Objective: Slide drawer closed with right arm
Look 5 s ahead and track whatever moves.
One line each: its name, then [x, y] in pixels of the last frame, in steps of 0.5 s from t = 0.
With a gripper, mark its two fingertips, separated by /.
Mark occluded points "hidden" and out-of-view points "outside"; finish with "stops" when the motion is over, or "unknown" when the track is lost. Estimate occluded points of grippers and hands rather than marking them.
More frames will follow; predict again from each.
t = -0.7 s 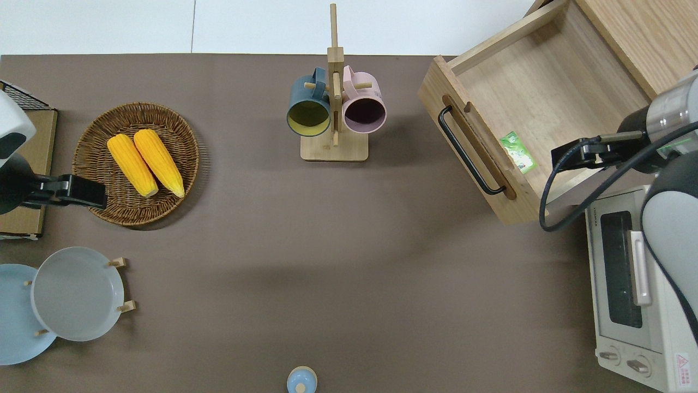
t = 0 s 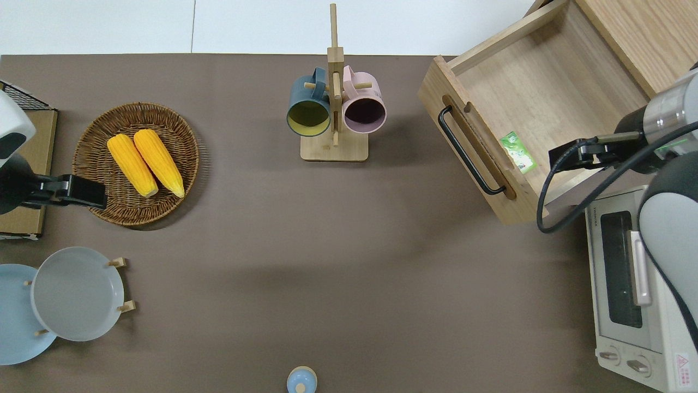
wooden drawer with black handle: [539, 111] [539, 111] [539, 111] [539, 111] [539, 111] [539, 111] [539, 111] [539, 111] [539, 111] [540, 111] [551, 104]
right gripper: [549, 153]/[552, 167] [557, 152]/[560, 166] [566, 151]/[569, 165] [561, 151]/[564, 166] [498, 163]/[500, 176] [424, 181]/[429, 192] [429, 171]/[437, 182] [443, 161]/[450, 172] [454, 153]/[462, 164] [465, 146]/[473, 157] [480, 137]/[488, 148]

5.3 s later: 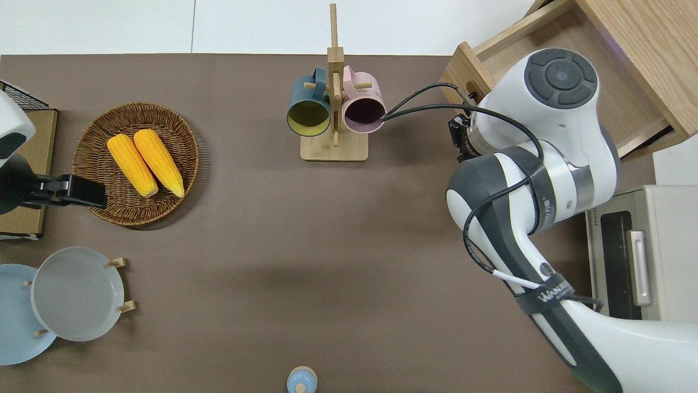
wooden drawer with black handle: [562, 97] [591, 80] [619, 63] [643, 50] [652, 44] stops
right gripper: [491, 131]/[498, 142] [520, 114]/[528, 125] [550, 97]/[557, 108] [573, 84]/[580, 95] [583, 78]/[590, 89] [586, 76]/[594, 87] [583, 76]/[591, 87] [552, 88]/[559, 99] [526, 129]/[531, 141] [528, 158]/[532, 170] [536, 162]/[539, 175]

